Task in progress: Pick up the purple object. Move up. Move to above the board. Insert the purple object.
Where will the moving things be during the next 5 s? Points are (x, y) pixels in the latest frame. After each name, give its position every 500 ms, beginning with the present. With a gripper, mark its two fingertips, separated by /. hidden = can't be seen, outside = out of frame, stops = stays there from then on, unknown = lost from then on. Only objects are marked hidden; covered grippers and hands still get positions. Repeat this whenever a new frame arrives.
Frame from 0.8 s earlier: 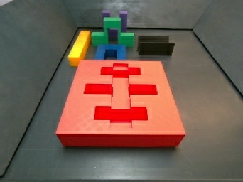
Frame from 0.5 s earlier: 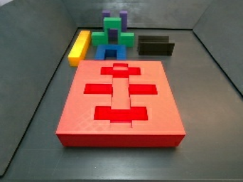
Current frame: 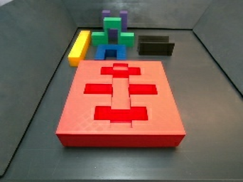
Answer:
gripper: outside outside outside (141, 5)/(120, 3) (137, 13)/(117, 11) (133, 19)/(120, 18) (132, 18)/(123, 17) (132, 18)/(123, 17) (131, 19)/(122, 18) (132, 6)/(122, 5) outside

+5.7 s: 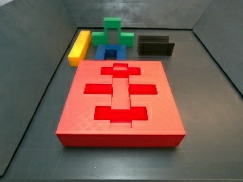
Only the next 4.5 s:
purple U-shaped block: hidden hidden hidden (93, 3) (107, 22) (124, 60) (131, 83) (126, 90) (123, 98) (120, 103)
gripper: outside outside outside outside outside (162, 45)/(135, 47) (166, 70)/(142, 73) (159, 81)/(136, 83) (153, 85)/(130, 86) (150, 92)/(127, 92)

